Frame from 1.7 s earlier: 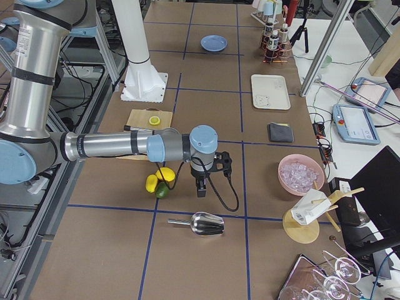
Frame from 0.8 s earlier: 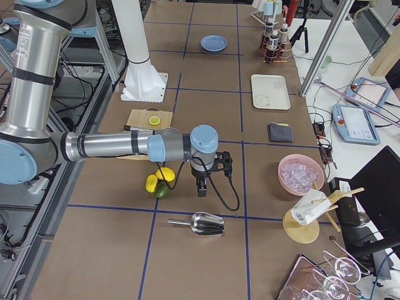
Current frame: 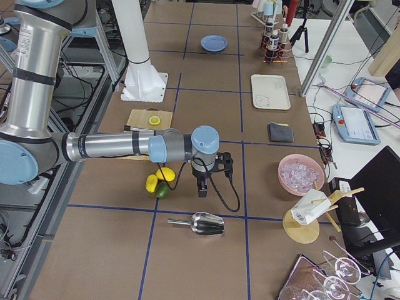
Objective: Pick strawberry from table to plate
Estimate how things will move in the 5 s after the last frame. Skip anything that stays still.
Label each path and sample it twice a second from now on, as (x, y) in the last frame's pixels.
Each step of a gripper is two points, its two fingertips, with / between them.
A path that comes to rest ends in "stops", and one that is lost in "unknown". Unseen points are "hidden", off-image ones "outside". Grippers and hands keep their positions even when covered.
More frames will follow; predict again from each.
blue plate: (214, 43) (214, 43) (214, 43) (214, 43) (213, 43) (213, 44) (215, 51) (217, 61) (215, 69) (213, 78) (210, 86)
robot's left gripper: outside/(215, 0) (217, 14)/(213, 16) (216, 27)/(213, 30) (216, 33)/(214, 37) (216, 36)/(213, 38) (214, 38)/(214, 39) (217, 37)/(217, 37) (216, 55)/(216, 55) (211, 73)/(211, 73) (210, 77)/(210, 77) (210, 79)/(210, 79)
robot's right gripper: (200, 173)/(201, 193) (201, 171)/(204, 191) (202, 170)/(205, 190) (202, 170)/(205, 190) (202, 170)/(205, 190) (202, 170)/(205, 190) (201, 166)/(204, 186) stops

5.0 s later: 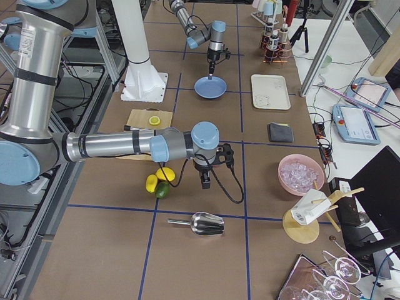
robot's left gripper: (209, 79)/(209, 79) (209, 79)/(209, 80) (212, 74)/(212, 76) (215, 61)/(215, 63) (216, 52)/(216, 54) (218, 50)/(217, 52) (218, 49)/(217, 51) (218, 49)/(218, 51) (218, 49)/(218, 51) (218, 49)/(218, 51) (220, 45)/(219, 47)
robot's right gripper: (201, 164)/(204, 184) (201, 164)/(204, 184) (199, 160)/(204, 179) (203, 149)/(205, 165) (209, 150)/(210, 165) (211, 157)/(211, 171) (213, 157)/(213, 169) (214, 159)/(214, 167) (214, 160)/(214, 168) (215, 161)/(215, 167) (220, 146)/(220, 151)

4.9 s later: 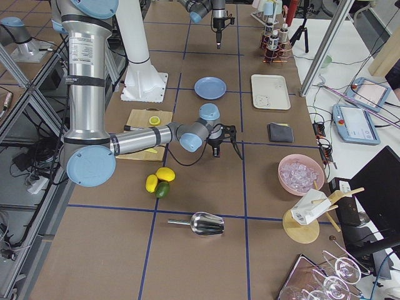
robot's left gripper: (219, 47)/(219, 49) (221, 34)/(219, 36) (222, 22)/(218, 25) (222, 19)/(218, 23) (222, 18)/(218, 22) (222, 18)/(218, 22) (222, 19)/(218, 22) (222, 19)/(218, 22) (222, 19)/(218, 22) (223, 17)/(219, 21) (227, 4)/(223, 9)
robot's right gripper: (218, 151)/(218, 157) (219, 116)/(219, 121) (210, 89)/(209, 93) (209, 82)/(207, 86) (209, 85)/(208, 89) (210, 87)/(209, 90) (210, 88)/(208, 92) (209, 88)/(208, 93) (210, 83)/(206, 93) (205, 78)/(202, 89) (208, 104)/(208, 117)

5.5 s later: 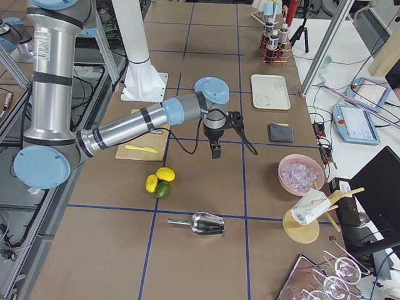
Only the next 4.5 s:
robot's right gripper: (211, 140)/(214, 157) (203, 168)/(207, 188) (202, 173)/(205, 194) (200, 181)/(203, 202) (200, 183)/(203, 204) (202, 181)/(205, 202) (202, 179)/(205, 200) stops

